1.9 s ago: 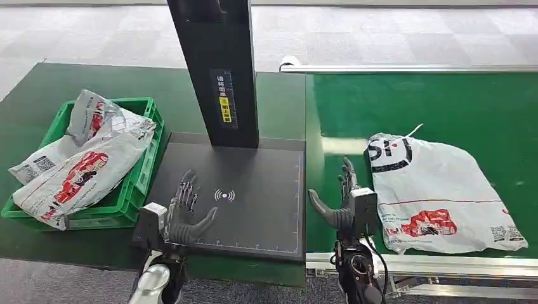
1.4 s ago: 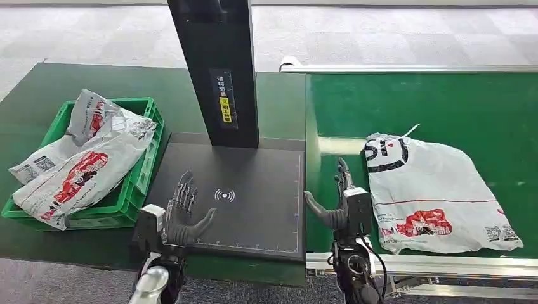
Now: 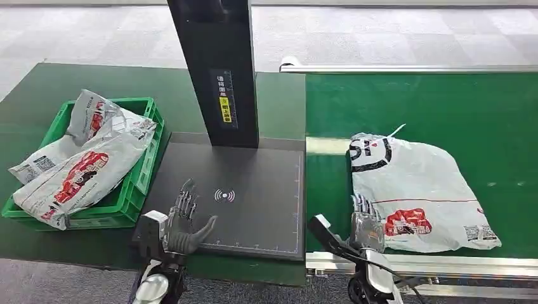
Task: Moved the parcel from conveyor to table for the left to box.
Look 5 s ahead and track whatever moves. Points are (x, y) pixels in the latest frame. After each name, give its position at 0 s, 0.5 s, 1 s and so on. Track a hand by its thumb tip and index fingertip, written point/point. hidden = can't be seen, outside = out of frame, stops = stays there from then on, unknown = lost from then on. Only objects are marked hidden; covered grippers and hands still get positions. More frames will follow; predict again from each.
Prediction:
white SF Express parcel bag: (416, 195) (408, 195) (400, 196) (370, 187) (325, 173) (281, 160) (243, 163) (205, 167) (202, 182) (217, 200) (223, 207)
left robot hand: (216, 216)/(191, 179) (214, 217)/(189, 180) (213, 217)/(187, 182) (211, 216)/(186, 180) (209, 214)/(184, 178) (207, 212)/(182, 175) (196, 214)/(167, 178) (186, 215)/(152, 182) (176, 222)/(145, 185) (145, 223)/(120, 184) (145, 233)/(125, 193)
right robot hand: (343, 235)/(352, 196) (351, 230)/(359, 202) (358, 225)/(365, 208) (332, 213)/(336, 198) (283, 195)/(284, 177) (235, 177)/(231, 156) (203, 188)/(186, 160) (172, 200)/(141, 163) (205, 194)/(197, 131) (307, 192)/(330, 129) (366, 199)/(399, 148)

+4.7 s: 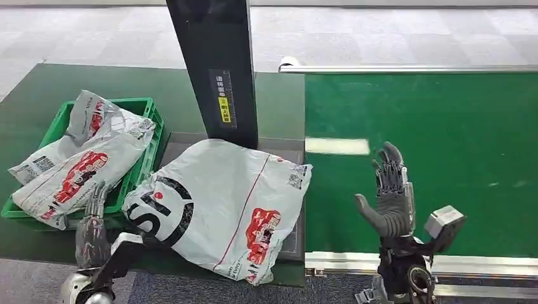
white SF Express parcel bag: (221, 207) (225, 207) (229, 208) (242, 210) (258, 212) (270, 214) stops
left robot hand: (128, 220)/(104, 182) (156, 241)/(139, 201) (184, 263)/(173, 219) (200, 264)/(195, 234) (213, 261)/(215, 248) (222, 257)/(229, 257) (213, 248)/(223, 251) (196, 231)/(207, 232) (186, 223)/(196, 220) (208, 238)/(204, 206) (217, 252)/(202, 202)
right robot hand: (356, 196)/(386, 143) (373, 202)/(407, 152) (391, 208)/(429, 160) (397, 207)/(437, 162) (401, 204)/(442, 161) (404, 202)/(446, 161) (403, 203)/(445, 162) (402, 204)/(443, 163) (401, 205)/(442, 164) (400, 206)/(439, 164) (399, 207)/(437, 165)

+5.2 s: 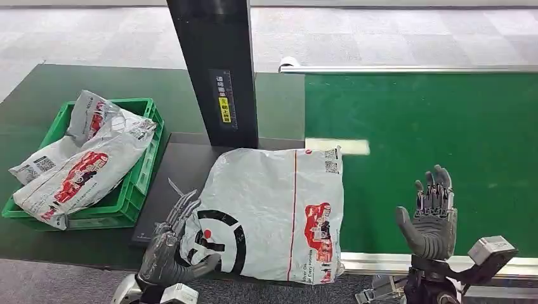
white SF Express parcel bag: (269, 215) (269, 215) (269, 215) (269, 215) (270, 215) (275, 215) (271, 194) (261, 159) (198, 123) (129, 108) (61, 92)
left robot hand: (219, 256)/(200, 202) (223, 266)/(213, 211) (230, 277)/(235, 226) (232, 268)/(245, 224) (234, 261)/(248, 226) (235, 251)/(246, 230) (216, 223)/(227, 210) (185, 185)/(196, 176) (137, 154)/(144, 147) (96, 142)/(98, 136) (55, 131)/(52, 124)
right robot hand: (399, 207)/(437, 165) (398, 207)/(436, 166) (395, 207)/(432, 165) (390, 206)/(426, 163) (391, 209)/(426, 166) (391, 211)/(427, 169) (391, 212)/(427, 170) (391, 212)/(427, 170) (387, 208)/(422, 166) (383, 204)/(417, 162) (379, 199)/(412, 157)

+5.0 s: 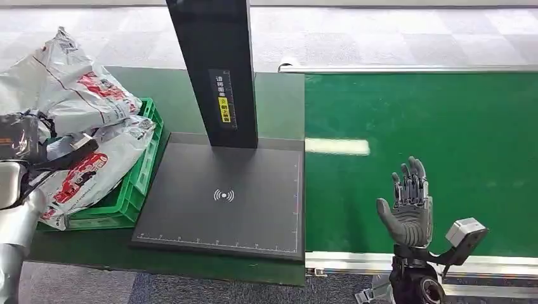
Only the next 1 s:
white SF Express parcel bag: (61, 92) (66, 95) (53, 103)
left robot hand: (55, 131)/(52, 124) (37, 130)/(29, 111) (22, 125)/(8, 112)

